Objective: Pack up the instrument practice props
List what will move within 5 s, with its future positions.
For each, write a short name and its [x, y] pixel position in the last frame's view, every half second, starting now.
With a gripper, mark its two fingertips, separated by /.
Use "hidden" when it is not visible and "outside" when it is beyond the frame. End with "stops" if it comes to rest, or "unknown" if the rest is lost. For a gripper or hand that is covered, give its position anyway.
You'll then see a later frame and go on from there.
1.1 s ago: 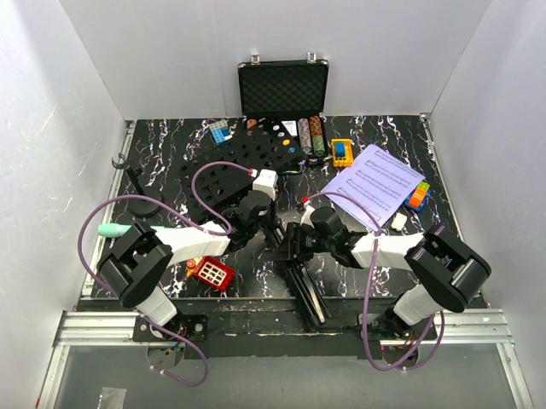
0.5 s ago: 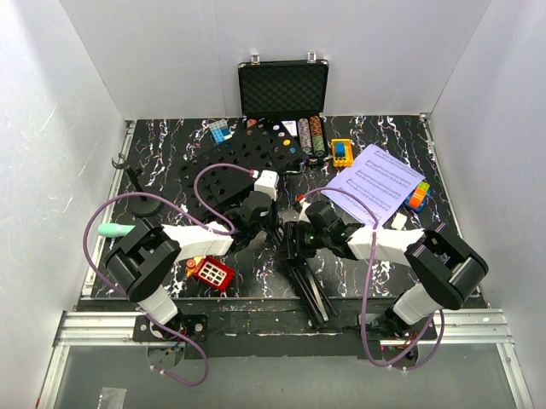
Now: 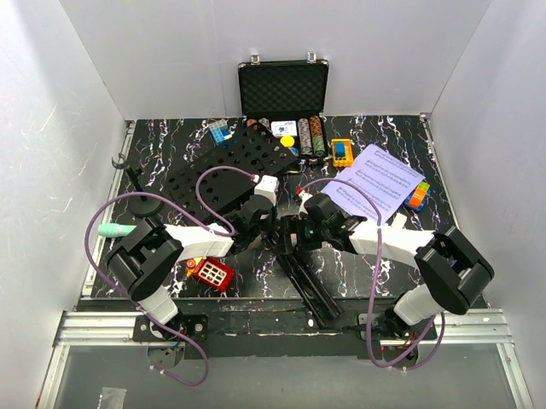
robot's left gripper: [274, 212]/[276, 213] [266, 211]/[286, 217] [240, 217]/[264, 223] [241, 220]/[267, 227] [257, 209]/[285, 217] [242, 197]/[273, 203] [205, 199]/[237, 202] [207, 202]/[238, 205] [207, 206]/[238, 208] [209, 208]/[240, 210] [203, 213]/[235, 212]
robot's right gripper: [275, 250]/[294, 247] [276, 257]/[296, 249] [257, 261]/[278, 251] [256, 265]/[277, 253] [277, 271]/[294, 254] [279, 275]/[296, 257] [268, 274]/[287, 258] [264, 274]/[284, 259] [264, 267]/[275, 258] [262, 266]/[280, 255] [281, 247]/[303, 234]

